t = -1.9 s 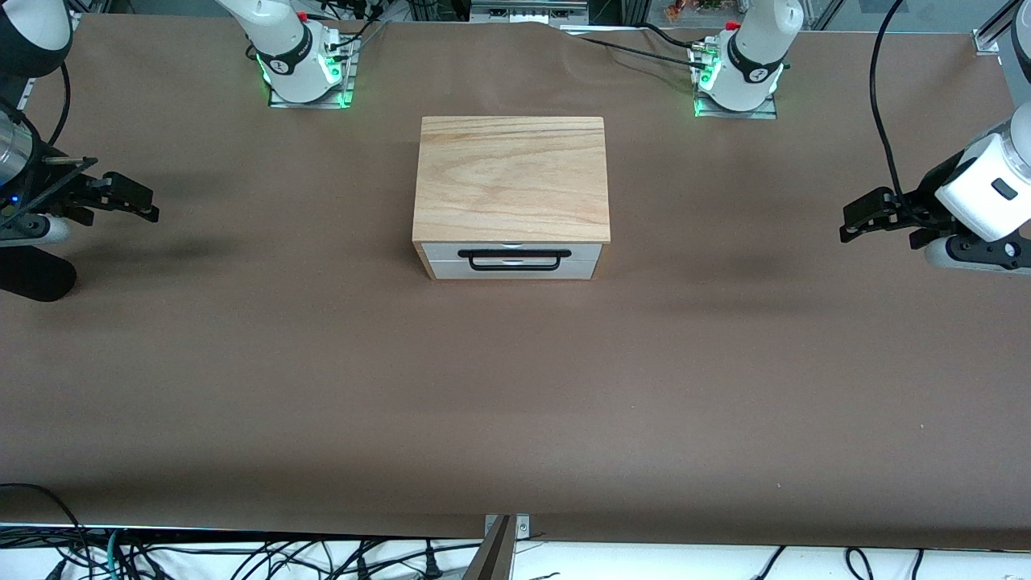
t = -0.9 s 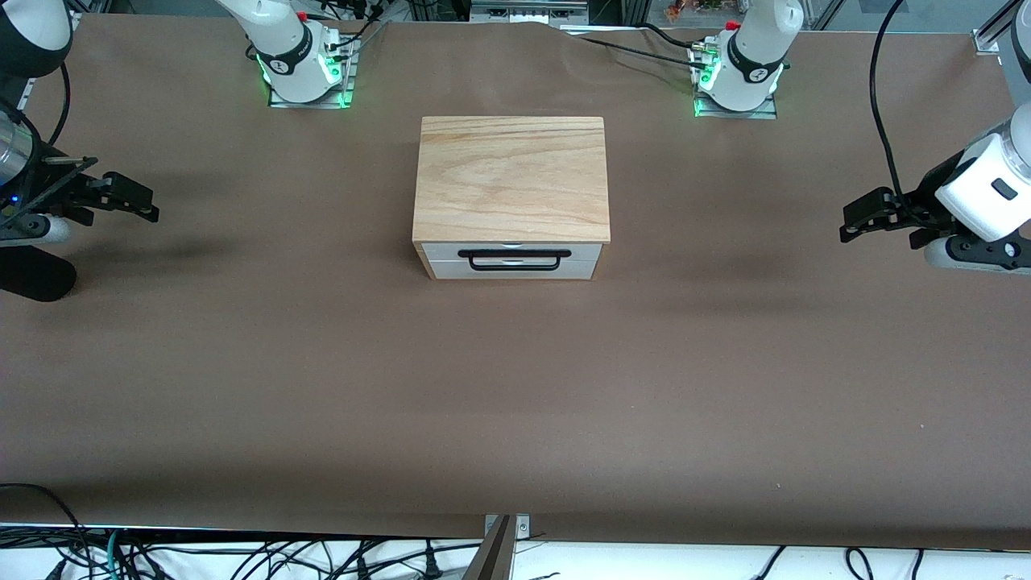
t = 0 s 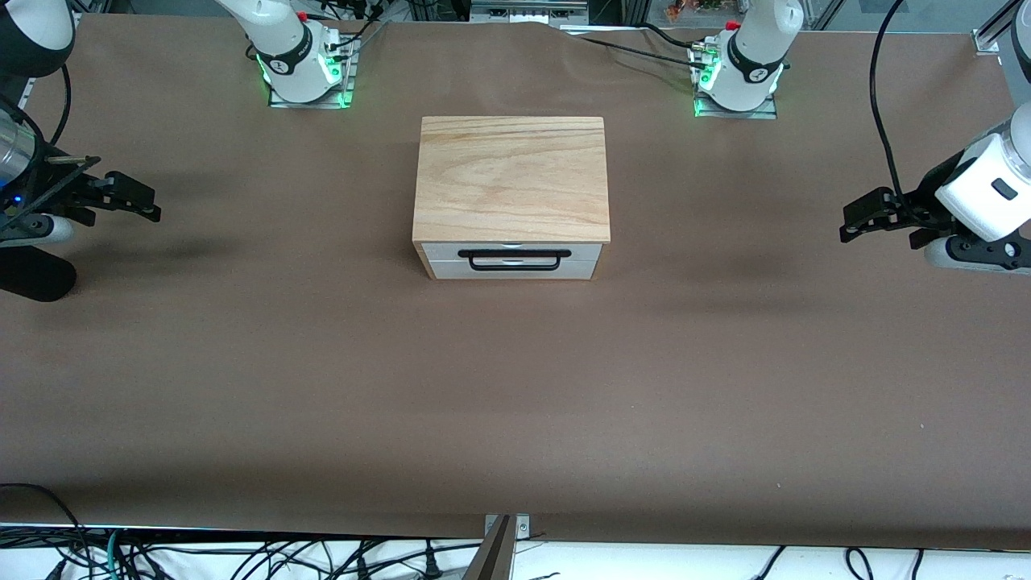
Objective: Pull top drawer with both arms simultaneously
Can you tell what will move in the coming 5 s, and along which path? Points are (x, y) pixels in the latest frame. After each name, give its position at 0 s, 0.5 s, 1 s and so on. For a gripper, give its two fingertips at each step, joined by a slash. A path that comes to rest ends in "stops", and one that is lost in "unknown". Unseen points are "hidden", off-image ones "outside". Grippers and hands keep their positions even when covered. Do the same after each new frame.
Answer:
robot's left gripper: (844, 235)/(908, 241) (844, 235)/(908, 241) (839, 238)/(902, 244) (771, 256)/(824, 266) (670, 277)/(709, 288) (612, 294)/(632, 312) (574, 281)/(585, 305) (555, 256)/(560, 284) (552, 251)/(554, 276) (549, 260)/(549, 268) (547, 263)/(548, 270)
robot's right gripper: (96, 220)/(155, 216) (98, 220)/(157, 216) (179, 227)/(233, 214) (326, 241)/(356, 221) (404, 258)/(417, 241) (430, 264)/(441, 246) (472, 268)/(476, 250) (485, 267)/(487, 258) stops

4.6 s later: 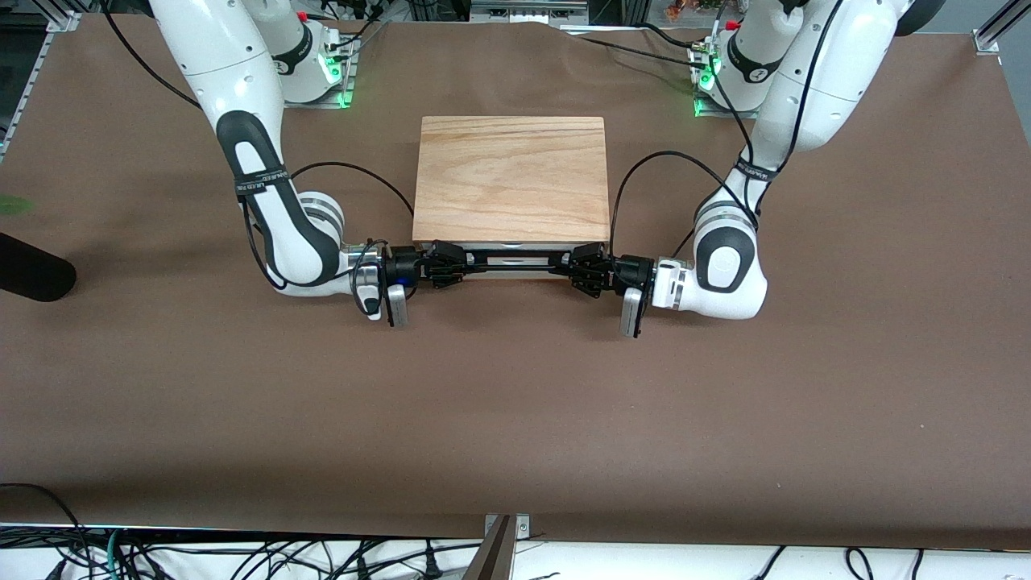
wooden drawer with white front and black handle: (512, 201) (512, 211) (512, 221) (511, 236) (511, 254) (511, 267) (511, 272) stops
robot's left gripper: (548, 260)/(549, 267) (547, 265)/(548, 272) (561, 316)/(562, 321) (563, 345)/(564, 350) (563, 348)/(564, 353) (563, 346)/(565, 355) (560, 339)/(564, 355) (549, 335)/(553, 348) (548, 338)/(549, 344) stops
robot's right gripper: (486, 265)/(487, 260) (485, 269)/(486, 263) (486, 289)/(487, 284) (486, 305)/(487, 301) (484, 322)/(484, 318) (484, 336)/(484, 332) (483, 341)/(484, 337) stops

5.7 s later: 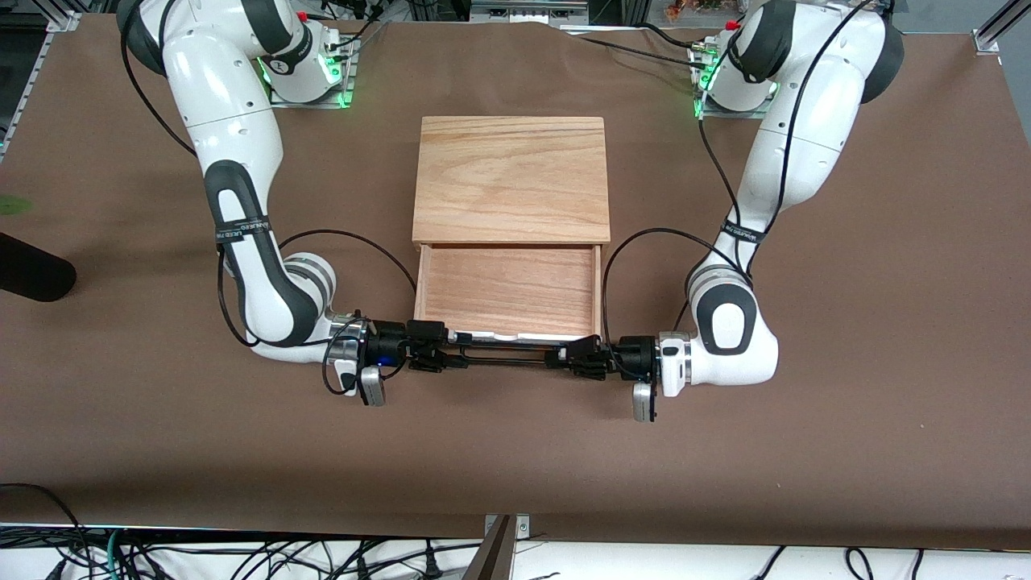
robot's left gripper: (546, 358)/(548, 363) (555, 369)/(559, 378) (559, 372)/(564, 385) (567, 361)/(582, 382) (594, 349)/(621, 370) (656, 332)/(691, 356) (733, 333)/(780, 361) (846, 333)/(905, 356) (882, 274)/(951, 283) (846, 231)/(912, 232) (833, 217)/(896, 219)
robot's right gripper: (469, 360)/(472, 340) (470, 359)/(473, 338) (456, 365)/(461, 343) (415, 367)/(429, 340) (354, 364)/(380, 330) (272, 328)/(314, 295) (215, 287)/(265, 257) (203, 283)/(253, 256) (175, 271)/(227, 246) (132, 206)/(188, 194) (88, 199)/(149, 194)

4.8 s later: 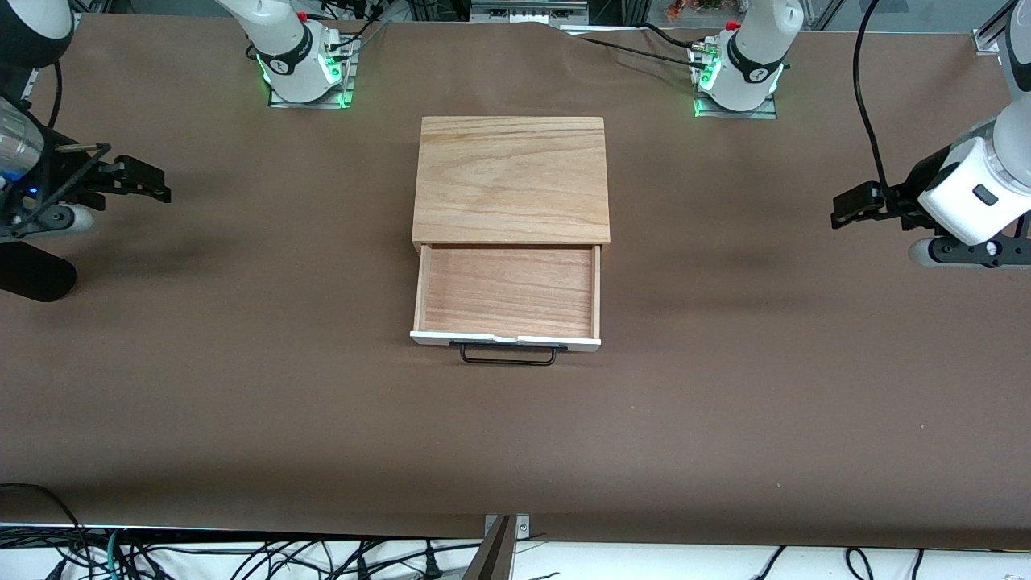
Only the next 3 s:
robot's right gripper: (107, 204)/(167, 197) (83, 198)/(144, 194) (91, 207)/(151, 203) (90, 213)/(151, 209) (91, 220)/(151, 216) stops

